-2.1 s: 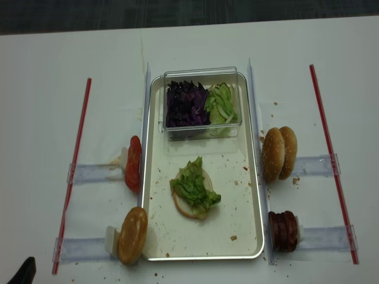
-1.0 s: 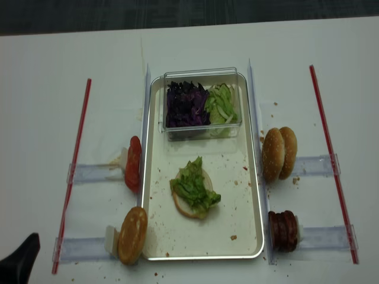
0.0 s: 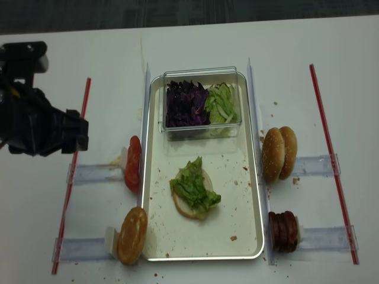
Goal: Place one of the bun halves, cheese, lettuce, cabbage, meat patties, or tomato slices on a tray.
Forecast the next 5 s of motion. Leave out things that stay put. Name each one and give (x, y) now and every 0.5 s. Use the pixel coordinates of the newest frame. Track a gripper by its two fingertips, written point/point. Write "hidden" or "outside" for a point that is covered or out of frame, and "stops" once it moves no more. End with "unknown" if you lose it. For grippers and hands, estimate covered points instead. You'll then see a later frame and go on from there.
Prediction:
black robot gripper: (83, 149)/(45, 154) (96, 157)/(66, 158) (99, 156)/(69, 157) (120, 161)/(91, 160) (142, 166)/(113, 162) (147, 169)/(119, 164) (149, 169)/(123, 164) (151, 167)/(127, 162) (149, 165)/(129, 161) (147, 164)/(129, 160) (144, 163)/(129, 160)

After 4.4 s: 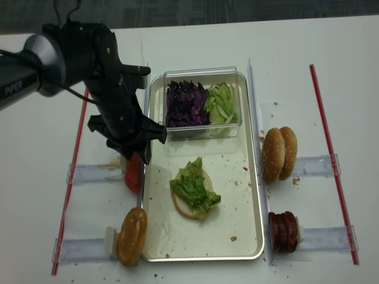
overlapping red tomato slices: (134, 161) (134, 161) (134, 161) (134, 161) (134, 161) (134, 161) (135, 156) (137, 148) (152, 153) (169, 150) (180, 157)
black robot gripper: (147, 164)/(129, 160) (144, 163)/(129, 160) (141, 162)/(129, 160) (138, 162)/(131, 160) (136, 162)/(132, 160) (136, 163)/(133, 161) (137, 157)/(133, 156) (139, 147)/(136, 147) (155, 153)/(151, 154) (172, 150)/(168, 152) (183, 156)/(180, 159)

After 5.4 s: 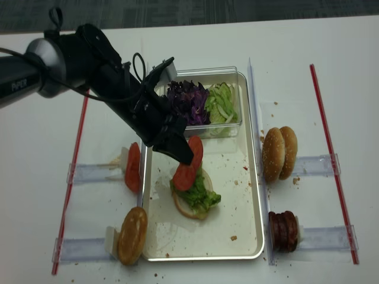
overlapping red tomato slices: (188, 163) (191, 180) (191, 179) (193, 183) (194, 186) (193, 186) (191, 187) stops
black robot gripper: (191, 162)/(188, 164) (194, 177)/(191, 180) (193, 176)/(191, 180) (194, 179)/(192, 183) (195, 181)/(192, 186) (197, 180)/(190, 186) (200, 178)/(186, 187) (200, 177)/(183, 187) (199, 177)/(181, 184) (191, 165)/(172, 165) (169, 146)/(144, 134)

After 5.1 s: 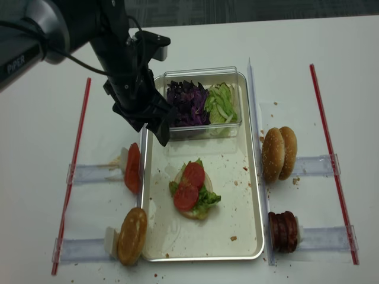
black robot gripper: (165, 146)/(139, 131) (157, 146)/(127, 127) (123, 131)/(89, 117) (88, 122)/(52, 116) (80, 122)/(43, 117) (63, 143)/(20, 139) (46, 190)/(3, 189) (45, 240)/(0, 237) (54, 257)/(2, 241) (34, 256)/(0, 247) (33, 255)/(0, 247)

